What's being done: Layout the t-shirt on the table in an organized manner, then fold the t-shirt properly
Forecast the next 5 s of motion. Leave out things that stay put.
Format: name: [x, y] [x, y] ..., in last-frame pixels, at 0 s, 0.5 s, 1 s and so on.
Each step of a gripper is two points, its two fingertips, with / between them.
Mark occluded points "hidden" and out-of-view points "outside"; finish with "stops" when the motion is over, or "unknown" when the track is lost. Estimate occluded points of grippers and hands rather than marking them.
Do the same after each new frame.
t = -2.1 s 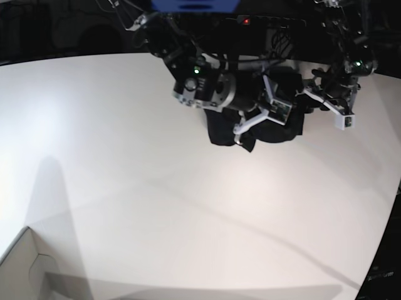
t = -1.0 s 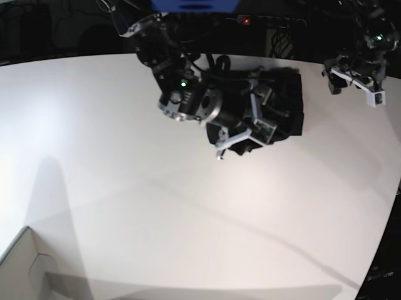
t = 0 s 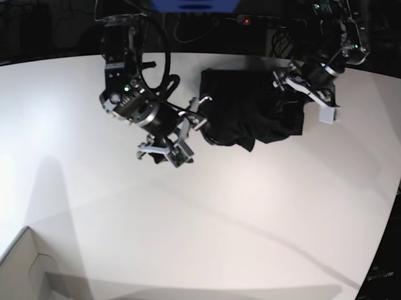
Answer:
black t-shirt: [252, 107] [252, 107] [252, 107] [256, 108] [260, 109] [264, 109] [263, 108] [260, 107] [252, 109] [239, 111] [222, 115]
robot's left gripper: [289, 108]/[268, 109] [334, 120]/[316, 125] [307, 116]/[288, 121] [301, 119]/[283, 122] [292, 123]/[291, 123] [327, 136]/[327, 136] [319, 119]/[319, 119] [336, 116]/[316, 123] [316, 100]/[291, 106] [291, 110]/[264, 113] [251, 120]/[245, 121]
robot's right gripper: [213, 142]/[192, 158] [209, 141]/[189, 157] [197, 146]/[175, 160] [191, 146]/[169, 160] [189, 141]/[168, 154] [189, 141]/[168, 155] [189, 142]/[168, 155] [191, 139]/[169, 154] [167, 129]/[145, 141] [129, 129]/[106, 137] [116, 125]/[92, 132]

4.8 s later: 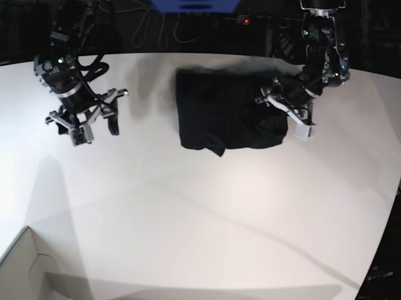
black t-shirt: [229, 111] [208, 122] [190, 139] [173, 141] stops
robot's left gripper: [264, 116]/[250, 117] [233, 135]/[227, 134] [193, 171]/[189, 165] [162, 168]/[159, 158] [164, 195]/[157, 170] [227, 233]/[207, 212] [337, 174]/[311, 167] [336, 144]/[311, 136] [339, 131]/[314, 124] [338, 102]/[329, 100] [318, 42]/[318, 42]
robot's right gripper: [115, 132]/[91, 138] [114, 117]/[90, 124] [82, 109]/[59, 113] [62, 97]/[39, 97] [64, 96]/[42, 97] [80, 111]/[68, 113] [145, 133]/[144, 133] [160, 121]/[159, 122] [152, 129]/[151, 129] [84, 112]/[84, 112] [51, 40]/[50, 40]

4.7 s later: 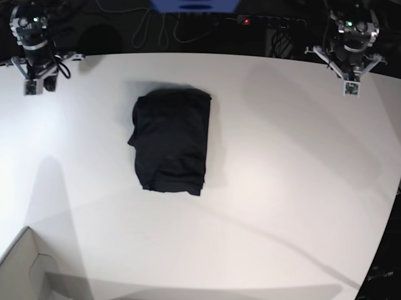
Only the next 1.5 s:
robot's left gripper: [338, 80]/[338, 80] [306, 27]/[306, 27] [280, 12]/[280, 12] [266, 16]/[266, 16]
robot's right gripper: [57, 93]/[56, 93] [64, 21]/[63, 21] [120, 7]/[119, 7] outside

